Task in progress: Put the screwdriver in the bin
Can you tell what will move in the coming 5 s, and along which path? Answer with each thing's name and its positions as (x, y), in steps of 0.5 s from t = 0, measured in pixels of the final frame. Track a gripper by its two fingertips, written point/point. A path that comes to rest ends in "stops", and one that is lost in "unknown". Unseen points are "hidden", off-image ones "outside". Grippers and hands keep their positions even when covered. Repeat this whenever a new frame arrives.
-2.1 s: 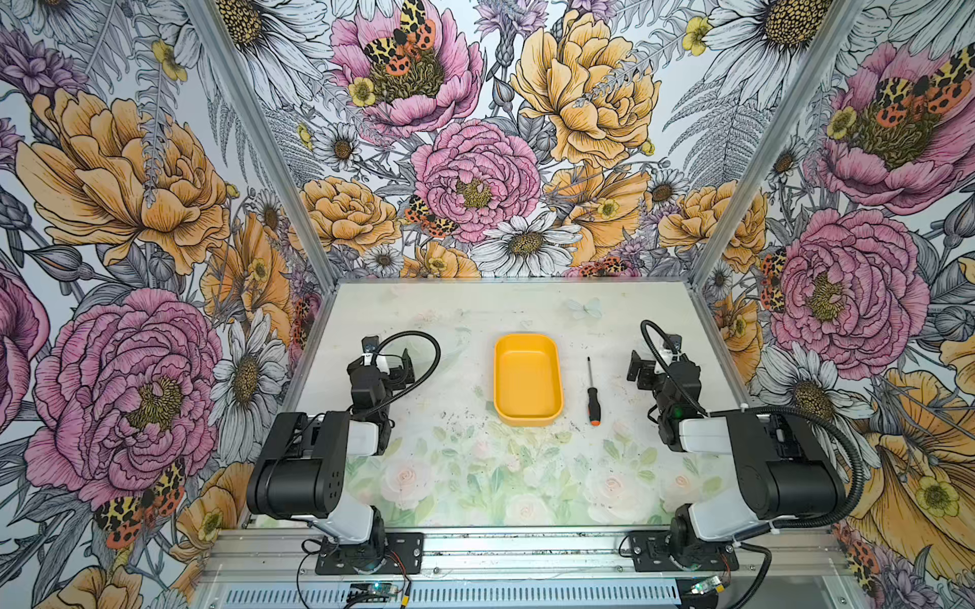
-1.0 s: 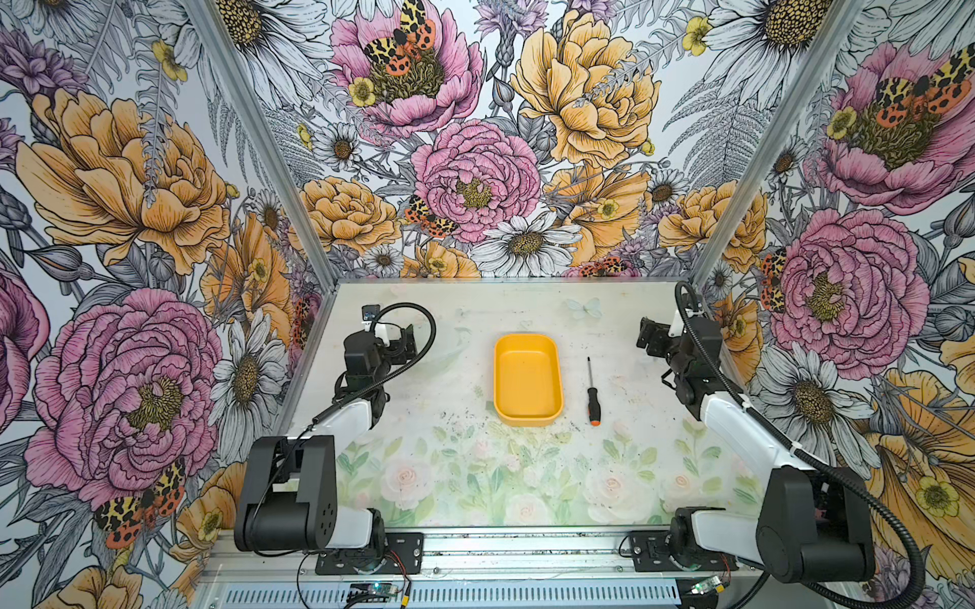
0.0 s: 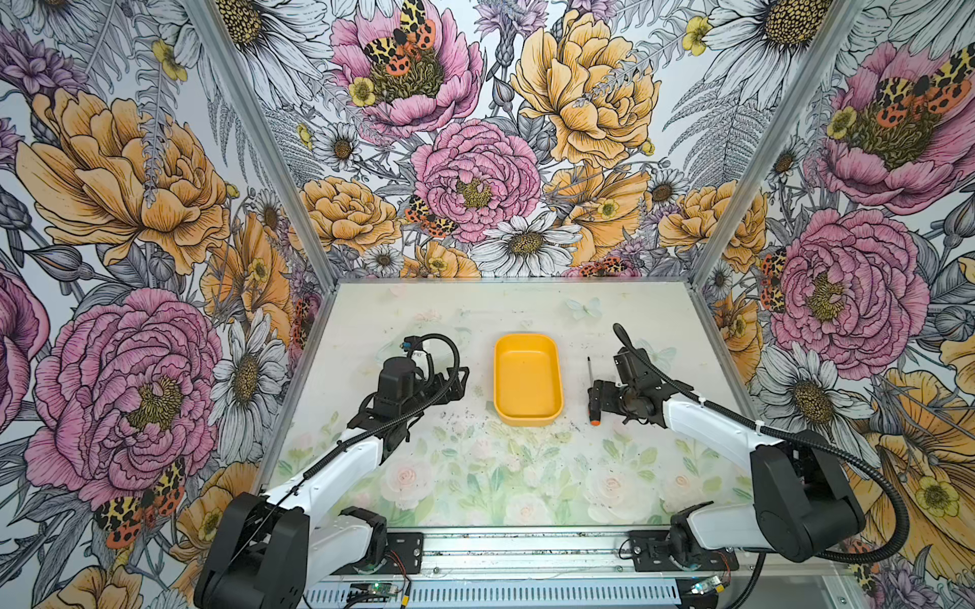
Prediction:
black and orange screwdriver: (593, 394) (593, 394) (593, 394) (595, 394) (597, 376) (592, 336) (541, 349) (533, 370) (534, 378) stops
robot's right gripper: (592, 397)/(622, 402) (584, 401)/(610, 404) (584, 404)/(604, 406) (588, 406)/(599, 407) (590, 396)/(601, 396) (586, 340)/(598, 343) (535, 358)/(547, 361) (527, 383)/(539, 385) (527, 389)/(538, 391) (525, 392)/(536, 394) (525, 398)/(536, 399)

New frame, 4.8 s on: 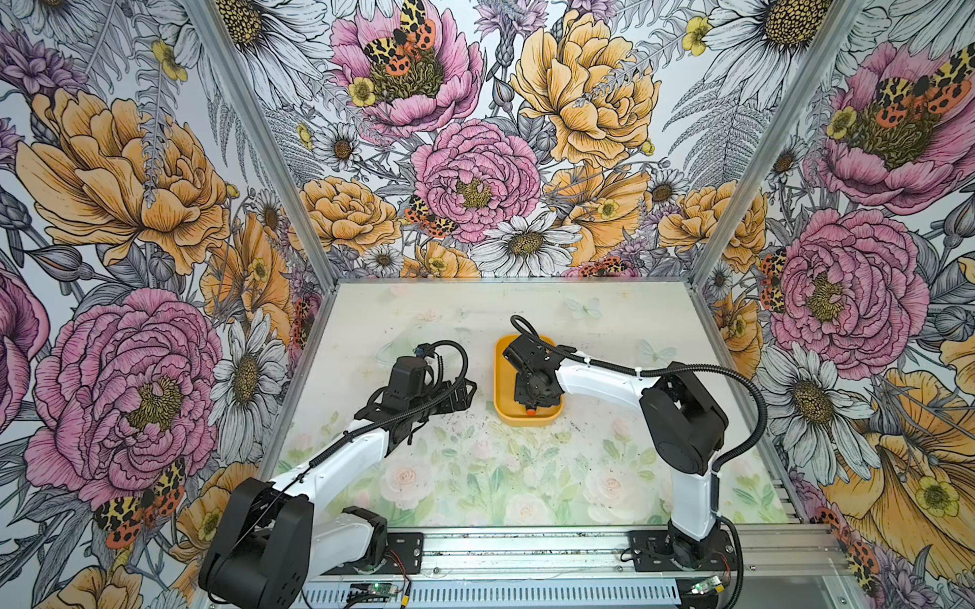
robot's left gripper: (443, 391)/(475, 387) (443, 391)/(475, 386) (443, 390)/(475, 386) (441, 392)/(474, 388) (434, 361)/(468, 360) (419, 338)/(457, 343) (388, 335)/(428, 339) (379, 340)/(419, 342) (371, 342)/(410, 342) stops
robot's right gripper: (525, 397)/(536, 398) (525, 398)/(537, 399) (522, 397)/(540, 398) (522, 380)/(542, 378) (561, 377)/(580, 367) (573, 392)/(588, 381) (603, 371)/(621, 365) (632, 358)/(652, 357) stops

